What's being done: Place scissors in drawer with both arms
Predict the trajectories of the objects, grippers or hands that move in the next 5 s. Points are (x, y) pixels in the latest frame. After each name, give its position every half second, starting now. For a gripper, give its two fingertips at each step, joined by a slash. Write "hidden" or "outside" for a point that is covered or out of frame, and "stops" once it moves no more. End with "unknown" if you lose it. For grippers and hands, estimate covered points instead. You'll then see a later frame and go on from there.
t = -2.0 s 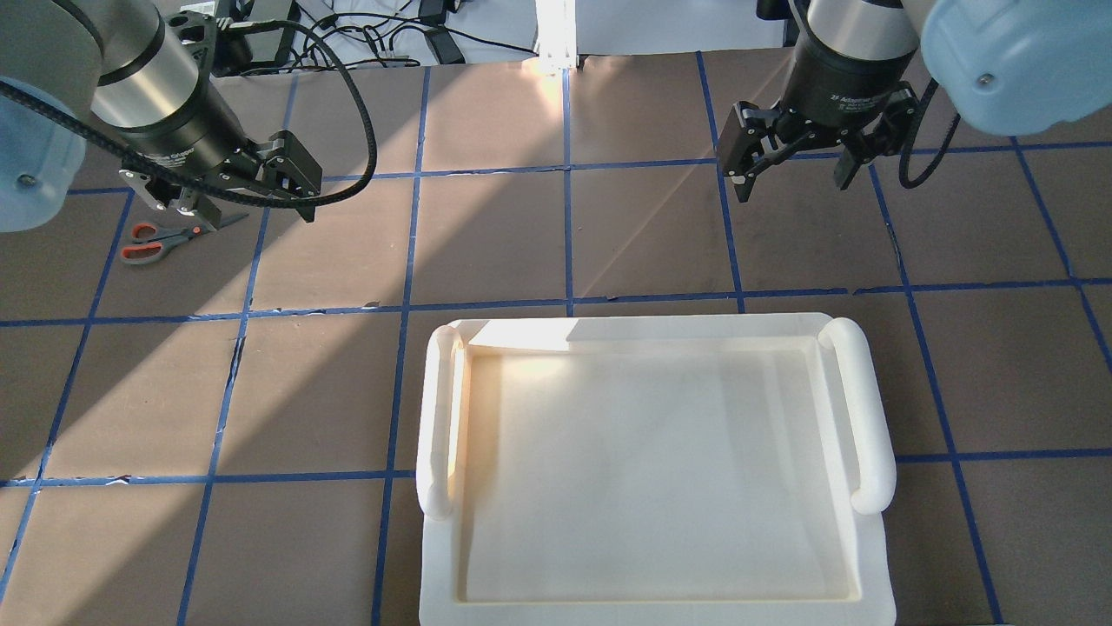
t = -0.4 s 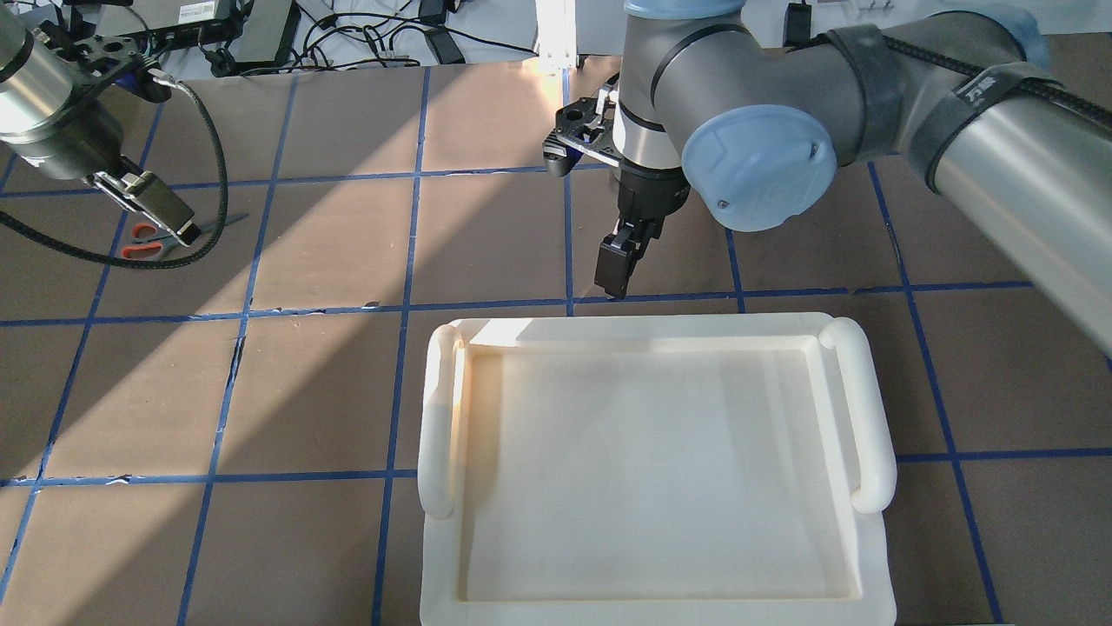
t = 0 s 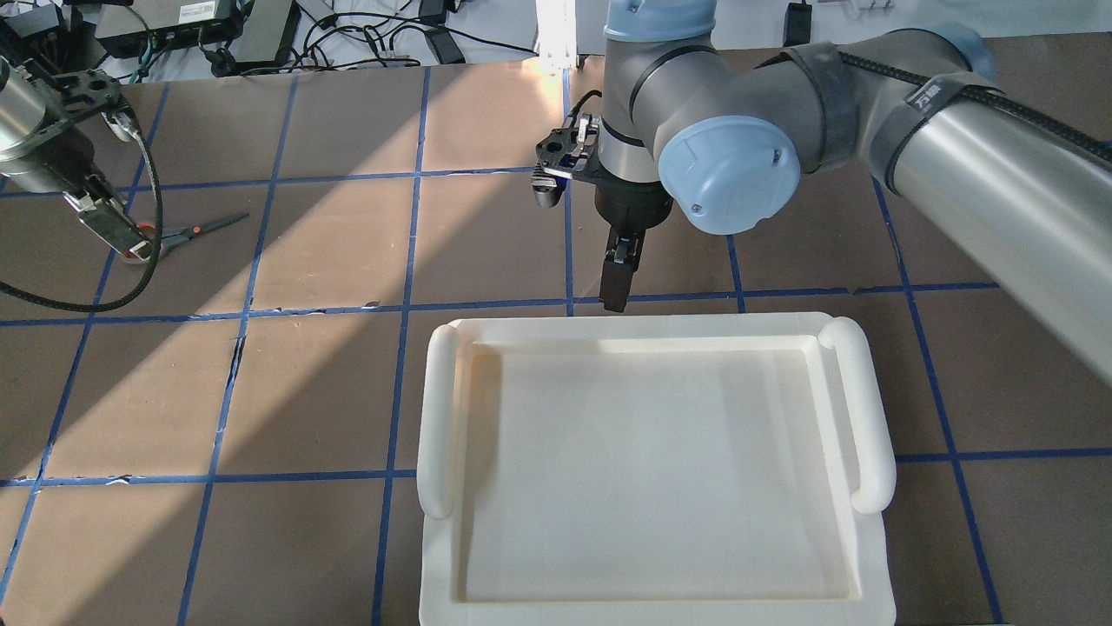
robot's left gripper: (125, 209)/(155, 253) (137, 208)/(148, 258) (152, 215)/(155, 265) (161, 216)/(161, 264) (175, 215)/(176, 261) (180, 216)/(181, 259) (188, 219)/(189, 254) (190, 219)/(191, 253) (190, 221)/(190, 251) (190, 228)/(190, 243) (181, 216)/(181, 231)
robot's right gripper: (614, 308)/(631, 251) (632, 317)/(620, 260) (633, 330)/(618, 280) (629, 333)/(615, 285) (632, 345)/(617, 298) (630, 355)/(615, 309) (629, 360)/(614, 313) (627, 358)/(611, 312) (624, 351)/(609, 304) (623, 337)/(606, 289) (616, 318)/(599, 270)

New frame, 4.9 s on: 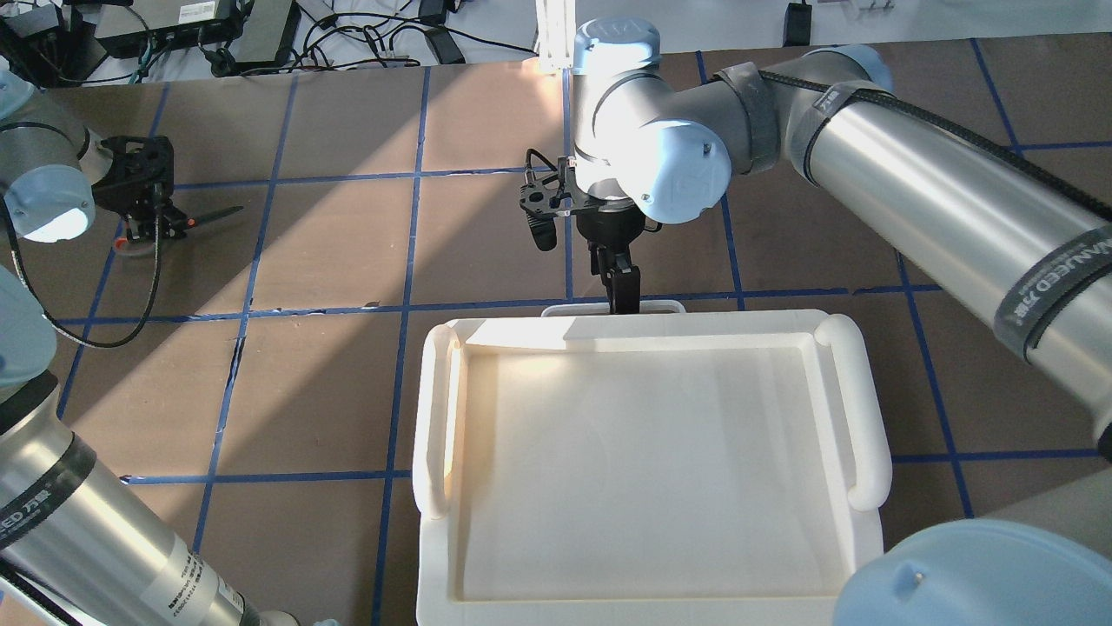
orange-handled scissors: (167, 228) (161, 209) (168, 179) (175, 163) (178, 163) (181, 165) (181, 165) (181, 165) (182, 166) (187, 165) (201, 159)
wooden drawer with white handle: (619, 389) (615, 375) (618, 360) (618, 347) (615, 335) (615, 324) (615, 317) stops
robot's left gripper: (184, 220)/(184, 235) (177, 195)/(177, 211) (181, 159)/(181, 177) (194, 156)/(195, 174) (196, 157)/(196, 175) (199, 159)/(200, 176) (200, 158)/(200, 176) (200, 159)/(200, 177) (200, 161)/(201, 178) (204, 160)/(204, 178) (225, 150)/(226, 168)
robot's right gripper: (618, 323)/(601, 275) (611, 304)/(595, 256) (613, 290)/(596, 243) (616, 275)/(599, 226) (609, 261)/(593, 213) (612, 252)/(596, 204) (611, 245)/(596, 197) (606, 239)/(592, 191) (605, 237)/(591, 189) (611, 242)/(597, 195) (634, 219)/(623, 171)

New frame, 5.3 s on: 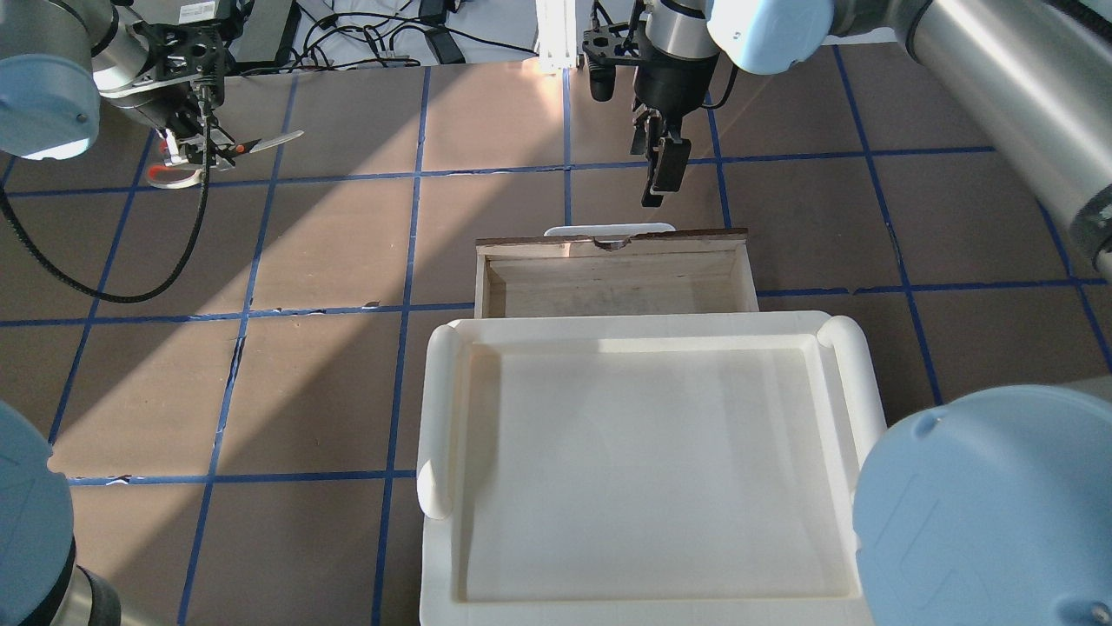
orange-handled scissors: (210, 156) (301, 152) (417, 176) (476, 219) (524, 252) (546, 278) (554, 290) (556, 295) (560, 300) stops
robot's left gripper: (253, 146)/(254, 164) (338, 144)/(339, 163) (429, 167)/(431, 186) (492, 214)/(495, 234) (539, 245)/(542, 266) (565, 275)/(567, 296) (570, 285)/(572, 306) (570, 289)/(572, 311) (566, 270)/(572, 319) (528, 222)/(553, 267) (437, 179)/(500, 204)
robot's right gripper: (677, 185)/(666, 136) (834, 159)/(831, 108) (881, 174)/(922, 129) (908, 136)/(997, 105) (873, 129)/(978, 122) (871, 145)/(979, 141) (861, 144)/(970, 142) (833, 137)/(941, 132) (802, 145)/(909, 139) (786, 154)/(890, 145) (777, 171)/(874, 159)

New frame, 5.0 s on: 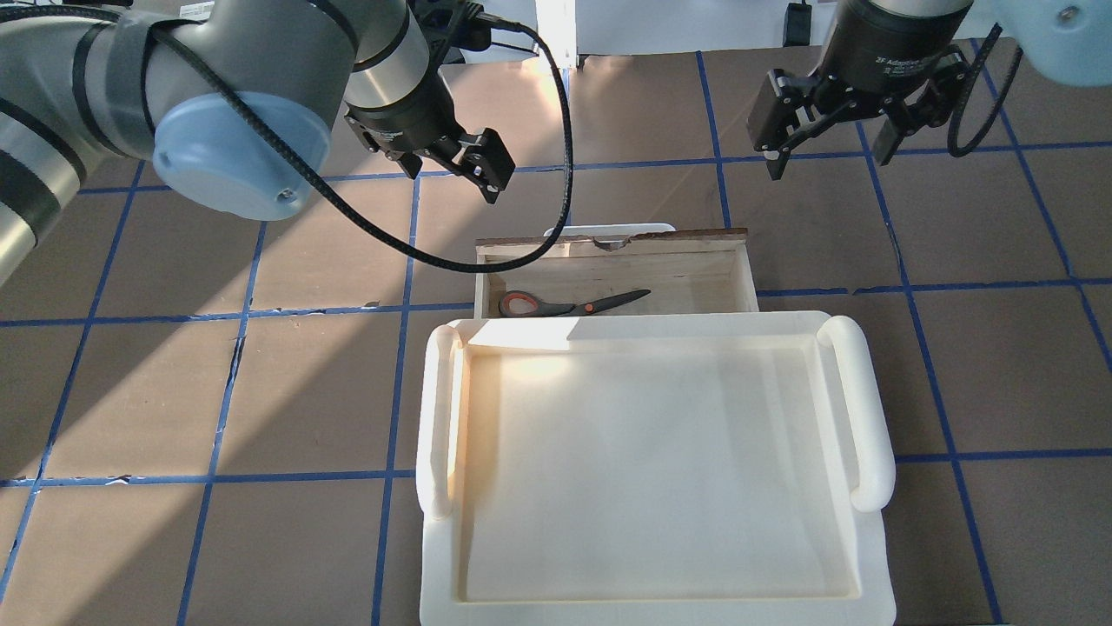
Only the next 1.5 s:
robot's left gripper: (431, 178)/(497, 201) (324, 168)/(404, 161) (258, 175)/(339, 161) (258, 195)/(341, 180)

